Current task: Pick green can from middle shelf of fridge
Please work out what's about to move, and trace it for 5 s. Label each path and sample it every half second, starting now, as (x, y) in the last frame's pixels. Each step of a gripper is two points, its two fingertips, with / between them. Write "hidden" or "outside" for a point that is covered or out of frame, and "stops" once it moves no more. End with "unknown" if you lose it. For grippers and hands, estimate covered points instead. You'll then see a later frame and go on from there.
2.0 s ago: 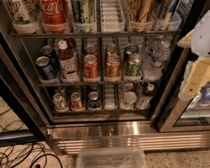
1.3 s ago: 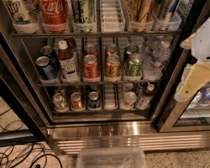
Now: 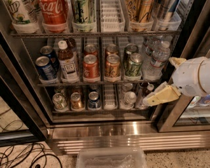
robot gripper: (144, 102)/(169, 59) (142, 102)/(170, 61) (138, 105)/(172, 68) (138, 99)/(177, 71) (130, 95)/(171, 72) (125, 93)/(165, 69) (120, 91)/(161, 69) (118, 87)/(156, 69) (117, 83)/(150, 69) (120, 81)/(146, 69) (120, 79)/(145, 69)

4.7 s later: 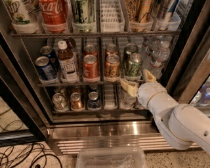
robot gripper: (120, 80)/(144, 70) (121, 78)/(145, 68) (121, 77)/(145, 67) (121, 76)/(145, 65) (120, 75)/(144, 65) (120, 73)/(144, 63) (121, 72)/(145, 62) (121, 70)/(145, 61) (122, 68)/(145, 60) (122, 68)/(144, 60) (123, 67)/(144, 61)

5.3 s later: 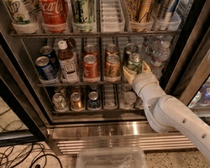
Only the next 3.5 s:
green soda can: (133, 66) (134, 65) (134, 65) (133, 63) (132, 59) (134, 59) (135, 64) (126, 65)
robot gripper: (123, 67)/(143, 61) (124, 68)/(144, 62) (124, 67)/(143, 61) (123, 65)/(143, 59) (121, 61)/(142, 54) (123, 62)/(144, 54) (124, 68)/(146, 58) (114, 71)/(136, 60)

